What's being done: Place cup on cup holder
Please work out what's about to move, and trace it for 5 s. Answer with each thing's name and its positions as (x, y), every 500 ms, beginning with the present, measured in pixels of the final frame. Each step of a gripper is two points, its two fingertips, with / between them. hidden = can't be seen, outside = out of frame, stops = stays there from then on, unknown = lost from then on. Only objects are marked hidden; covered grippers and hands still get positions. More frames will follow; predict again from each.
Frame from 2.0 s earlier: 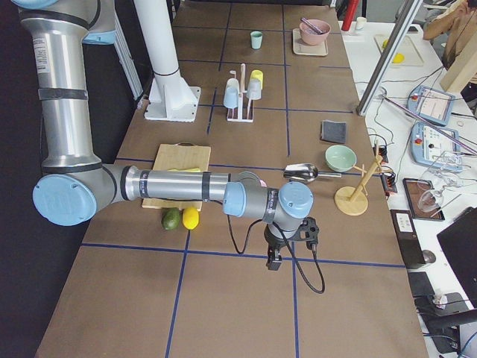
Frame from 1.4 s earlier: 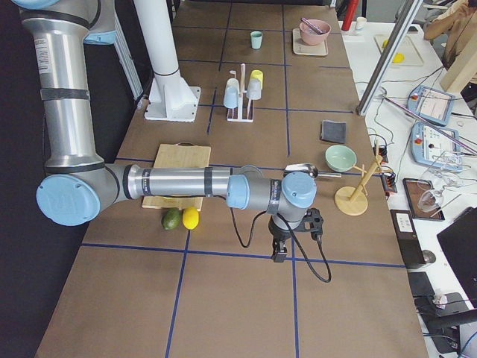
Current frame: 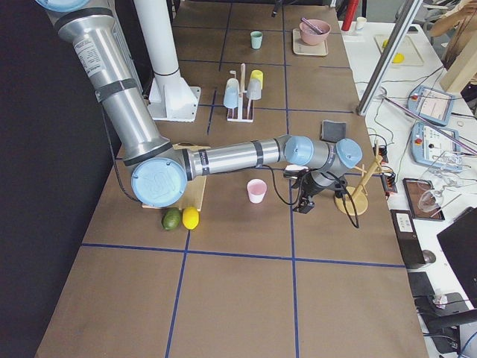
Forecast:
pink cup: (256, 191) (256, 191) (256, 191) (256, 191) (256, 191) (256, 191) (256, 191) (256, 190) (258, 188) (259, 185) (267, 173)
mint green cup: (256, 40) (256, 40) (256, 40) (256, 40) (256, 40) (256, 40) (256, 40) (256, 39) (259, 36) (261, 33) (270, 31)
robot's left gripper: (276, 12)/(273, 18) (274, 25)/(271, 31) (268, 33)/(265, 39) (265, 37)/(262, 44) (263, 36)/(261, 44) (259, 39)/(257, 47) (256, 39)/(254, 48) (254, 40)/(252, 47) (252, 40)/(251, 46) (257, 36)/(255, 41) (273, 33)/(270, 37)
robot's right gripper: (293, 189)/(294, 210) (286, 182)/(286, 203) (276, 182)/(275, 201) (271, 182)/(271, 201) (266, 182)/(265, 201) (261, 184)/(261, 203) (257, 185)/(257, 203) (255, 187)/(254, 205) (253, 189)/(252, 203) (255, 187)/(255, 200) (269, 171)/(271, 185)

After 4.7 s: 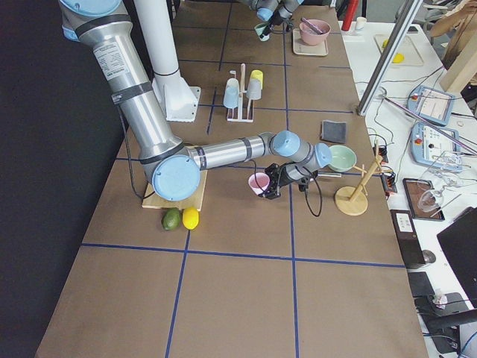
pink cup: (260, 184) (270, 166) (280, 148) (282, 144) (293, 135) (305, 125) (307, 108) (307, 89) (307, 72) (297, 58) (283, 62)
mint green cup: (262, 32) (274, 31) (285, 30) (291, 27) (282, 26) (272, 25) (256, 33) (240, 43) (224, 52) (226, 57) (231, 62)
robot's left gripper: (263, 34)/(260, 39) (278, 34)/(274, 38) (289, 33)/(282, 36) (295, 30)/(286, 32) (292, 23)/(282, 26) (279, 29)/(267, 31) (263, 37)/(250, 40) (239, 47)/(227, 49) (231, 56)/(219, 57) (236, 60)/(224, 62) (238, 63)/(227, 66)
robot's right gripper: (259, 182)/(260, 195) (272, 165)/(275, 178) (279, 147)/(285, 159) (285, 140)/(294, 151) (296, 132)/(307, 141) (303, 120)/(316, 127) (310, 103)/(324, 108) (305, 79)/(319, 85) (300, 55)/(313, 62) (288, 48)/(300, 56) (279, 55)/(292, 61)

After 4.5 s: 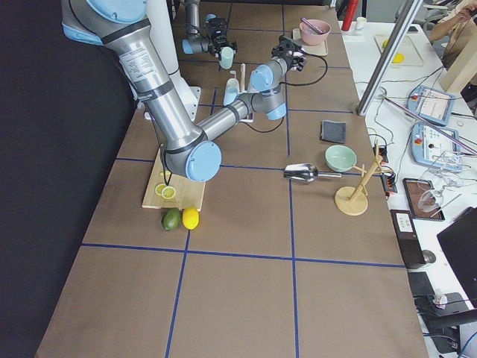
pink cup: (296, 57) (282, 62) (274, 68) (267, 75) (260, 82) (257, 87) (255, 91) (253, 96) stops
mint green cup: (227, 57) (231, 62) (232, 67) (231, 72) (231, 76) stops
robot's left gripper: (236, 60)/(224, 62) (239, 63)/(227, 66) (241, 66)/(229, 69) (241, 67)/(230, 70) (243, 64)/(227, 69) (246, 56)/(230, 61) (258, 46)/(243, 53) (268, 41)/(255, 49) (281, 32)/(269, 40) (277, 30)/(268, 37) (277, 17)/(271, 26)
robot's right gripper: (287, 48)/(300, 56) (278, 56)/(291, 62) (265, 64)/(278, 68) (255, 71)/(267, 75) (255, 76)/(267, 79) (254, 79)/(266, 83) (251, 78)/(265, 81) (250, 78)/(267, 83) (274, 73)/(292, 77) (296, 78)/(313, 85) (307, 94)/(322, 103)

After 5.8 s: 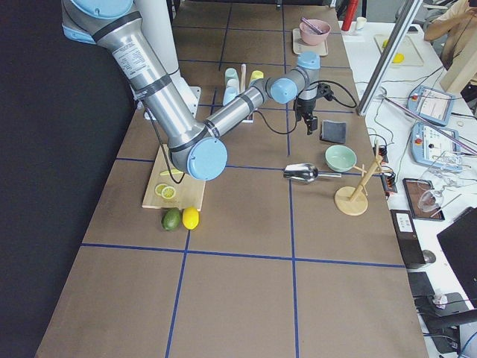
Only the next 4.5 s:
robot's left gripper: (277, 4)/(277, 12) outside/(271, 4) outside/(269, 3) outside/(267, 3) outside/(264, 2) outside stops
robot's right gripper: (300, 122)/(310, 134) (298, 137)/(307, 152) (297, 175)/(299, 195) (276, 214)/(275, 239) (258, 228)/(259, 255) (257, 229)/(258, 255) (257, 231)/(257, 257) stops

